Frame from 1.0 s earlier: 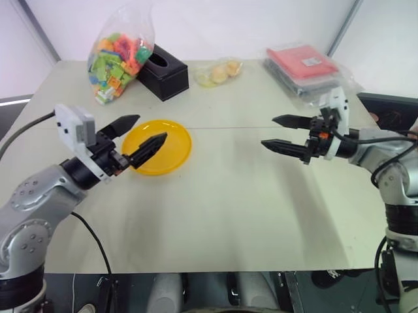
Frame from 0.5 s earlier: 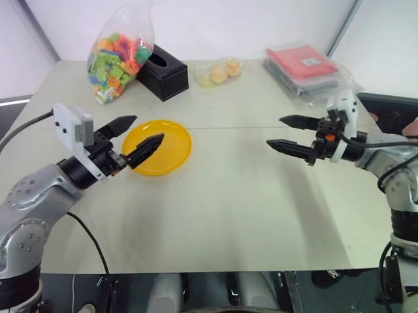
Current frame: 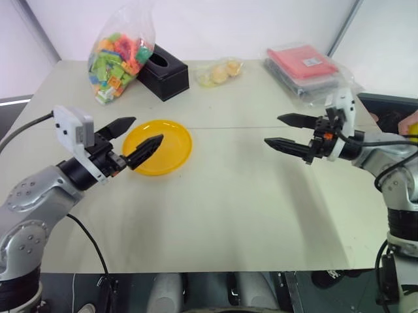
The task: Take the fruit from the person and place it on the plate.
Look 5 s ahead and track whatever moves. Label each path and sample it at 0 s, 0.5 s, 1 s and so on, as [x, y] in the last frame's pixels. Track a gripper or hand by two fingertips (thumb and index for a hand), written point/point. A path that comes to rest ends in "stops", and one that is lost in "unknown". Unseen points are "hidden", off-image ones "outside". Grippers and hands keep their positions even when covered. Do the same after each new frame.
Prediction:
green-yellow mango: [415, 134] [342, 70] [208, 60] [201, 57] [197, 58] [194, 56] [192, 58] [182, 70] [161, 110] [146, 143] [159, 140]
left gripper: [136, 117]/[163, 135] [130, 117]/[159, 134] [129, 117]/[159, 134] [146, 88]/[175, 104] [163, 78]/[184, 82] [177, 70]/[199, 80] [182, 61]/[201, 68] [171, 73]/[191, 80] [151, 112]/[170, 117] [137, 143]/[155, 147] [144, 140]/[165, 148]
right gripper: [277, 117]/[264, 140] [276, 118]/[263, 140] [272, 99]/[258, 114] [265, 100]/[250, 113] [267, 97]/[251, 115] [266, 99]/[252, 117] [268, 102]/[252, 121] [267, 103]/[252, 122] [262, 117]/[246, 138] [255, 137]/[240, 160] [255, 137]/[241, 160]
person's hand: [405, 134]/[399, 128] [342, 63]/[330, 55] [198, 48]/[194, 45] [190, 46]/[186, 42] [186, 48]/[182, 43] [181, 47]/[178, 42] [177, 48]/[178, 39] [284, 86]/[277, 80] outside outside outside

